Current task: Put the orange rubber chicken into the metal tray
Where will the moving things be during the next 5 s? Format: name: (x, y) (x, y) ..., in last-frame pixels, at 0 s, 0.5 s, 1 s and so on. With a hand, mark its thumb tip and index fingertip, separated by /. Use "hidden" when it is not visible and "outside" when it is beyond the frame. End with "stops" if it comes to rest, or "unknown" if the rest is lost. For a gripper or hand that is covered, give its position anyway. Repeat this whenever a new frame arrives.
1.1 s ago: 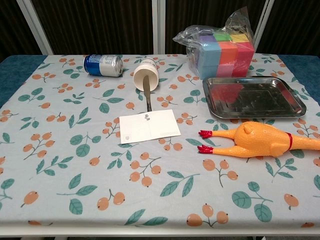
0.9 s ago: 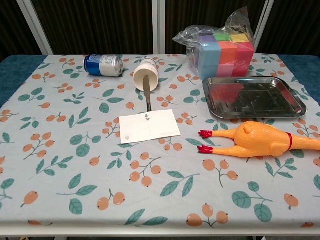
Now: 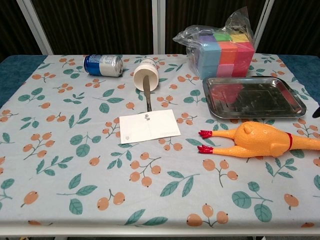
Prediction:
orange rubber chicken: (265, 140) (265, 140) (259, 120) (237, 86) (167, 38) (116, 29) (102, 34) (99, 44) (98, 45) (102, 42) (104, 43)
left robot hand: outside outside outside outside (34, 9)/(32, 6) (56, 15)/(93, 9) (72, 40)/(94, 22) (85, 54)/(94, 36) (89, 61)/(90, 39) (88, 58)/(88, 37) (86, 58)/(91, 38)
right robot hand: (319, 148)/(313, 116) (306, 149)/(290, 125) (292, 127)/(281, 107) (272, 85)/(265, 66) (206, 25)/(207, 7) (158, 3)/(149, 0) (136, 13)/(131, 0) (128, 21)/(125, 3) (127, 28)/(120, 8) (126, 31)/(117, 12) (129, 30)/(121, 12)

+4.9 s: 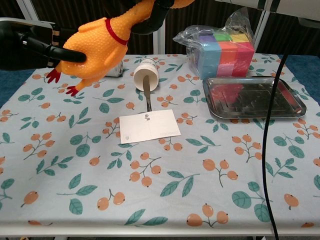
orange rubber chicken: (105, 43) (103, 43) (99, 46) (100, 45) (121, 43) (181, 28) (246, 62) (260, 80) (260, 80) (258, 88) (257, 89)
left robot hand: (86, 58)/(91, 37) (87, 60)/(90, 39) (89, 60)/(87, 40) (85, 57)/(85, 38) (73, 60)/(85, 33) (48, 60)/(63, 22) (18, 71)/(26, 22) (9, 75)/(16, 24) (10, 78)/(16, 28) (7, 81)/(14, 32) outside
right robot hand: (130, 30)/(122, 11) (126, 31)/(117, 13) (122, 36)/(113, 17) (124, 40)/(114, 20) (145, 32)/(141, 12) (209, 23)/(211, 4) (277, 63)/(275, 49) (290, 85)/(287, 72) (287, 86)/(284, 73) (284, 91)/(275, 74) (301, 94)/(292, 47)

